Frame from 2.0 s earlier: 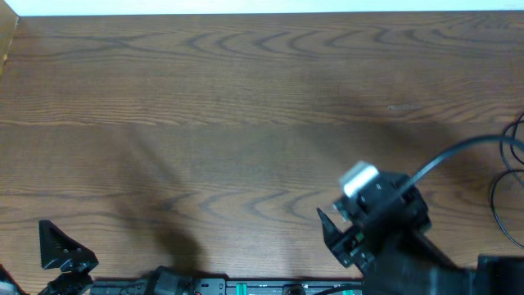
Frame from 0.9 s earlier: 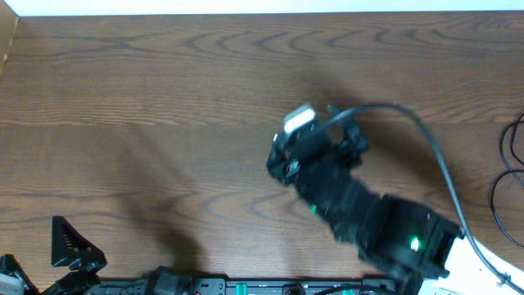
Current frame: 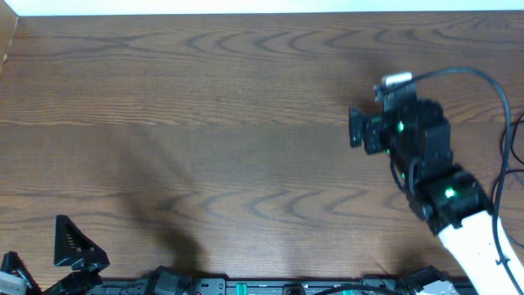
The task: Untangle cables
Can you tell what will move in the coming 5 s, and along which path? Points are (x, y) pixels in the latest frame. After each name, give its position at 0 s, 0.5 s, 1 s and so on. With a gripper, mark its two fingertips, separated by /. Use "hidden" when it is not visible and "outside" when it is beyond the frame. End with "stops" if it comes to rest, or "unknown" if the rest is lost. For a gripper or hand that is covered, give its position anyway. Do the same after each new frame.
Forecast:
robot's left gripper: (12, 251)/(63, 216) (16, 253)/(68, 218) (22, 258)/(76, 224) (26, 263)/(81, 229) stops
robot's right gripper: (350, 111)/(398, 101) (348, 142)/(392, 133) (348, 142)/(391, 132) (347, 142)/(391, 133) (351, 144)/(394, 135) (351, 129)/(396, 121) (403, 124)/(455, 125) (435, 155)/(491, 163) (435, 180)/(490, 192) (443, 167)/(501, 176) (397, 161)/(446, 153)

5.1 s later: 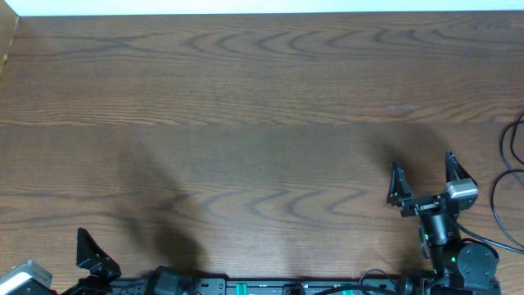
robot's left gripper: (27, 264)/(82, 230) (27, 264)/(82, 230) (27, 264)/(82, 230) (27, 264)/(82, 230) (33, 265)/(89, 233) (124, 170)/(167, 160) (139, 156)/(177, 148) (132, 168)/(167, 156) (135, 174)/(172, 162) stops
robot's right gripper: (394, 162)/(442, 153) (383, 168)/(426, 160) stops

